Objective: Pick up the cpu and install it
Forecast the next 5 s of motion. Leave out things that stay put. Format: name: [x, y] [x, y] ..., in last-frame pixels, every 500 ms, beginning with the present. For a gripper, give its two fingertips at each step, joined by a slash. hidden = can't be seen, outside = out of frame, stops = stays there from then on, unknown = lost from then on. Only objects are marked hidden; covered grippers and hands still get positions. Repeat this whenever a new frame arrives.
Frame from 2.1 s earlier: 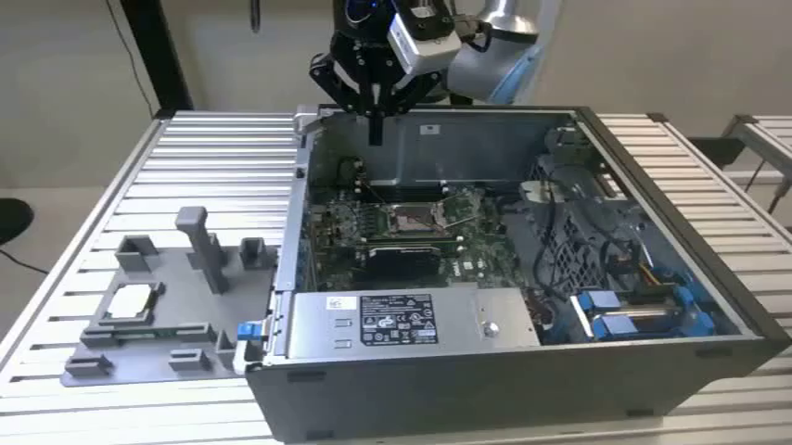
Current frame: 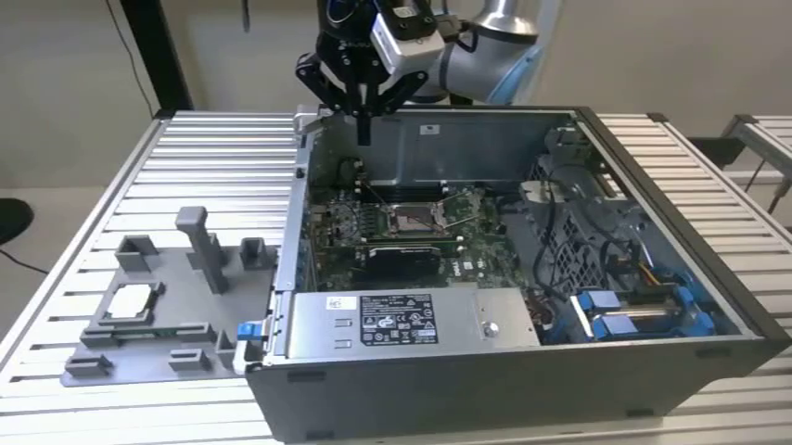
gripper: [365, 142]/[365, 142] [359, 142]/[359, 142] [350, 142]/[350, 142] [339, 142]/[339, 142] [325, 142]/[325, 142] [309, 142]/[309, 142] [291, 142]/[291, 142] [276, 143]/[276, 143] [261, 146]/[261, 146] [247, 149]/[247, 149] [233, 153]/[233, 153]

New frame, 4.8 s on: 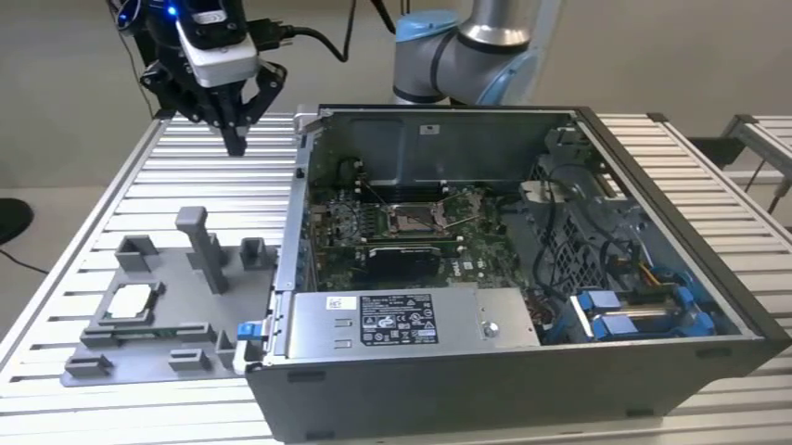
gripper: [239, 151]/[239, 151] [225, 154]/[225, 154] [212, 156]/[212, 156] [200, 157]/[200, 157] [190, 157]/[190, 157] [176, 158]/[176, 158] [162, 158]/[162, 158] [145, 159]/[145, 159] [135, 160]/[135, 160] [119, 161]/[119, 161] [104, 161]/[104, 161]

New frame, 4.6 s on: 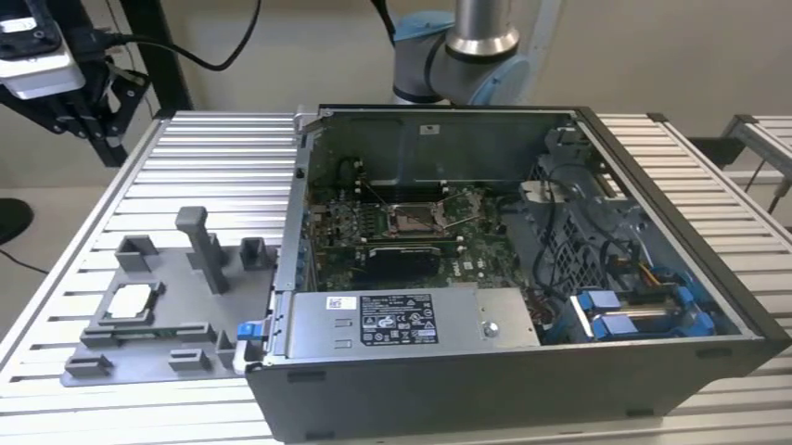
gripper: [116, 161]/[116, 161] [102, 161]/[102, 161] [94, 162]/[94, 162] [83, 162]/[83, 162] [73, 163]/[73, 163] [69, 163]/[69, 163] [67, 163]/[67, 163] [67, 163]/[67, 163] [69, 165]/[69, 165] [72, 169]/[72, 169] [76, 174]/[76, 174]

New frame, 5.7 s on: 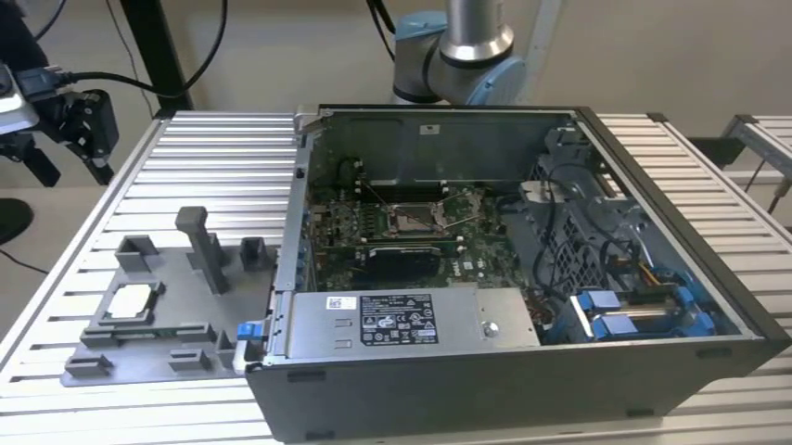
gripper: [80, 182]/[80, 182] [81, 184]/[81, 184] [81, 184]/[81, 184] [81, 184]/[81, 184] [118, 174]/[31, 176] [118, 174]/[31, 177] [119, 179]/[32, 180] [121, 184]/[35, 186] [124, 191]/[39, 193] [125, 198]/[40, 200] [129, 202]/[46, 205]

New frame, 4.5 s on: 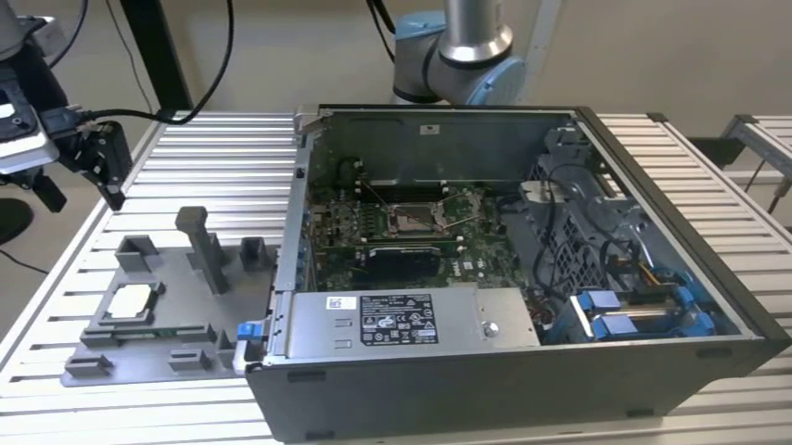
gripper: [125, 198]/[40, 200] [129, 202]/[46, 205] [132, 206]/[50, 210] [135, 212]/[53, 215] [136, 216]/[55, 219] [137, 219]/[57, 222] [137, 219]/[57, 222] [138, 222]/[59, 225] [141, 227]/[62, 230] [144, 232]/[66, 235] [146, 238]/[70, 241]

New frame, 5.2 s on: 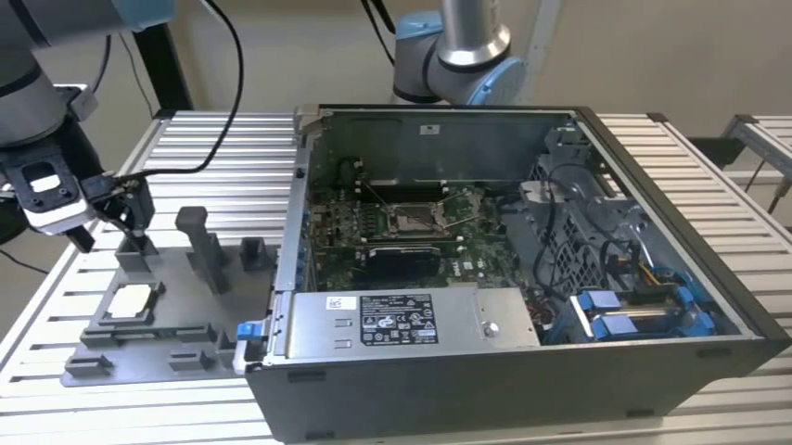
gripper: [146, 240]/[70, 243] [148, 244]/[72, 247] [149, 249]/[74, 252] [150, 254]/[76, 257] [152, 259]/[78, 262] [152, 263]/[78, 266] [153, 268]/[79, 271] [154, 273]/[81, 276] [155, 277]/[83, 280] [157, 280]/[85, 283] [158, 283]/[87, 285]

